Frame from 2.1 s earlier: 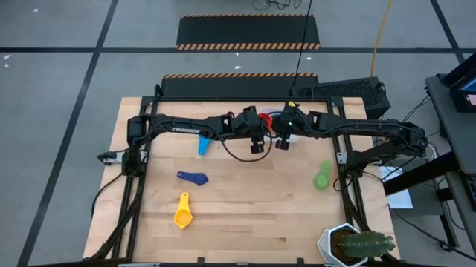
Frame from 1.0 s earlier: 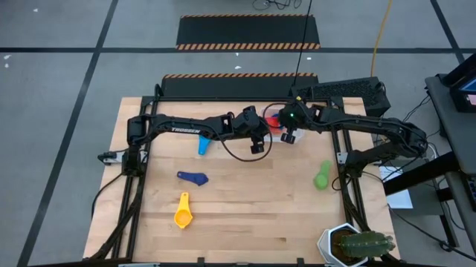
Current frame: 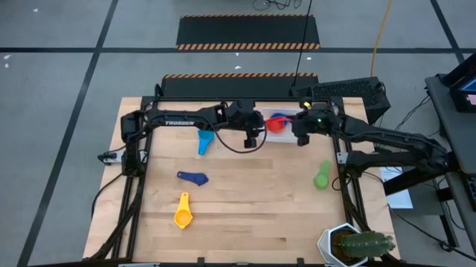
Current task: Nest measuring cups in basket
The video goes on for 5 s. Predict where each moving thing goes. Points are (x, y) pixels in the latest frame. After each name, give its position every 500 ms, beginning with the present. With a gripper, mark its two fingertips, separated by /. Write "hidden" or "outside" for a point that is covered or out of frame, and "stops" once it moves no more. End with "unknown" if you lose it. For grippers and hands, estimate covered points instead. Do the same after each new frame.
red measuring cup: (278, 124) (278, 136) (278, 135) (273, 127) (268, 120) (271, 121) (273, 123) (276, 121) (279, 118) (281, 117) (283, 117)
robot's left gripper: (265, 123)/(265, 130) (268, 134)/(267, 141) (268, 141)/(267, 142) (257, 122)/(257, 123) (261, 131)/(261, 132) (263, 134)/(262, 134) (268, 136)/(268, 136) (267, 129)/(267, 132) (249, 114)/(250, 121) (237, 116)/(238, 123) (238, 116)/(239, 123)
robot's right gripper: (287, 117)/(287, 117) (286, 128)/(286, 128) (283, 128)/(283, 127) (281, 133)/(282, 125) (266, 134)/(266, 127) (270, 136)/(269, 129) (273, 135)/(271, 130) (271, 132)/(271, 131) (275, 129)/(275, 129) (278, 128)/(278, 127) (280, 127)/(280, 126)

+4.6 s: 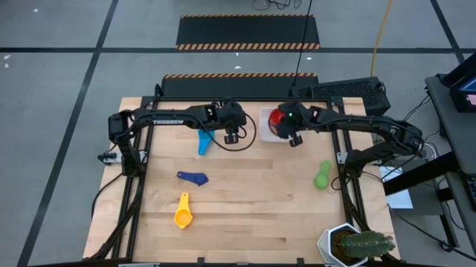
red measuring cup: (281, 116) (283, 117) (283, 117) (283, 116) (283, 115) (283, 116) (283, 116) (282, 116) (281, 119) (279, 123) (278, 126)
robot's right gripper: (278, 126)/(278, 125) (280, 128)/(279, 126) (278, 127)/(277, 124) (277, 124)/(276, 118) (287, 107)/(288, 103) (293, 115)/(293, 113) (291, 111)/(291, 109) (292, 103)/(292, 101) (292, 108)/(292, 107) (288, 113)/(288, 111) (288, 120)/(288, 118)

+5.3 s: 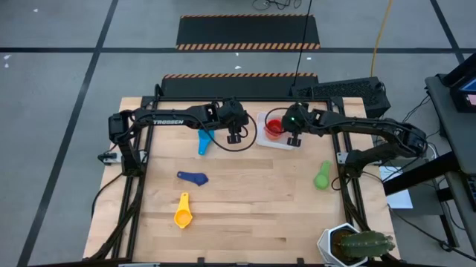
light blue measuring cup: (205, 140) (205, 140) (205, 140) hidden (205, 140) (205, 140) (218, 134) (234, 127) (254, 115) (268, 110) (271, 113)
robot's left gripper: (242, 116)/(243, 123) (240, 119)/(240, 127) (227, 139)/(227, 147) (203, 137)/(202, 145) (201, 132)/(195, 141) (201, 135)/(198, 140) (210, 136)/(210, 136) (233, 131)/(233, 131) (254, 124)/(255, 125) (270, 114)/(270, 114) (282, 122)/(282, 122)
robot's right gripper: (288, 123)/(288, 122) (283, 130)/(283, 128) (280, 154)/(280, 152) (277, 155)/(277, 154) (277, 155)/(277, 154) (277, 155)/(277, 154) (270, 151)/(270, 150) (269, 145)/(269, 143) (287, 143)/(287, 142) (297, 134)/(297, 132) (299, 133)/(300, 131)

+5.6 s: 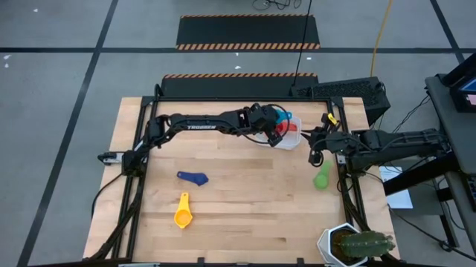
light blue measuring cup: (275, 116) (277, 119) (278, 122) stops
robot's left gripper: (276, 123)/(276, 123) (276, 126)/(277, 127) (275, 126)/(277, 130) (276, 125)/(279, 132) (254, 156)/(255, 165) (240, 178)/(240, 186) (210, 184)/(211, 192) (178, 193)/(182, 199) (177, 197)/(184, 202) (180, 199)/(195, 205) (181, 202)/(196, 208)
robot's right gripper: (302, 133)/(302, 131) (302, 132)/(303, 131) (302, 132)/(303, 131) (302, 134)/(303, 132) (299, 143)/(300, 141) (298, 142)/(298, 141) (292, 144)/(292, 142) (290, 144)/(290, 142) (288, 148)/(288, 146) (289, 153)/(289, 151) (288, 152)/(288, 151)

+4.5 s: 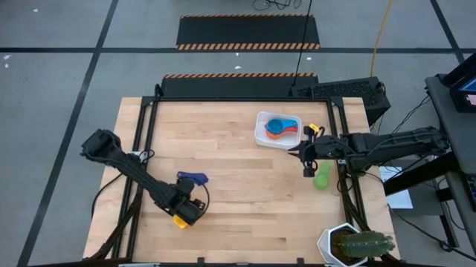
yellow measuring cup: (183, 212) (184, 213) (185, 215) (187, 217) (196, 212) (209, 207) (213, 206) (215, 205) (227, 180) (244, 157) (263, 134)
robot's left gripper: (180, 199)/(195, 205) (181, 202)/(196, 208) (188, 205)/(194, 209) (193, 207)/(198, 212) (204, 203)/(209, 209) (220, 200)/(222, 206) (225, 200)/(227, 207) (227, 198)/(228, 206) (226, 170)/(231, 186) (221, 160)/(225, 174) (221, 159)/(225, 172)
robot's right gripper: (289, 153)/(289, 151) (288, 152)/(288, 151) (288, 152)/(288, 151) (273, 166)/(272, 164) (253, 186)/(252, 184) (240, 195)/(238, 192) (229, 201)/(227, 197) (227, 199)/(227, 199) (236, 183)/(236, 183) (262, 145)/(262, 145) (283, 124)/(283, 124)

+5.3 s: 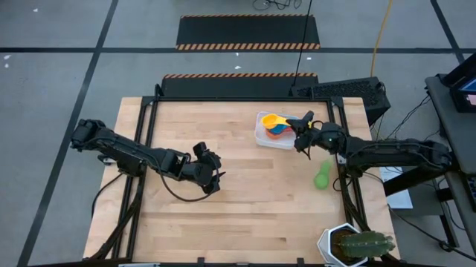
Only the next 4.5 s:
robot's left gripper: (221, 158)/(225, 172) (221, 158)/(225, 172) (221, 158)/(225, 172) (222, 156)/(226, 170) (223, 157)/(228, 170) (225, 157)/(229, 170) (227, 153)/(231, 166) stops
robot's right gripper: (286, 121)/(286, 121) (288, 119)/(288, 119) (289, 122)/(289, 121) (289, 124)/(290, 120) (297, 120)/(299, 114) (299, 117)/(302, 111) (286, 135)/(288, 130) (288, 135)/(288, 134) (293, 126)/(293, 126) (287, 129)/(287, 129)

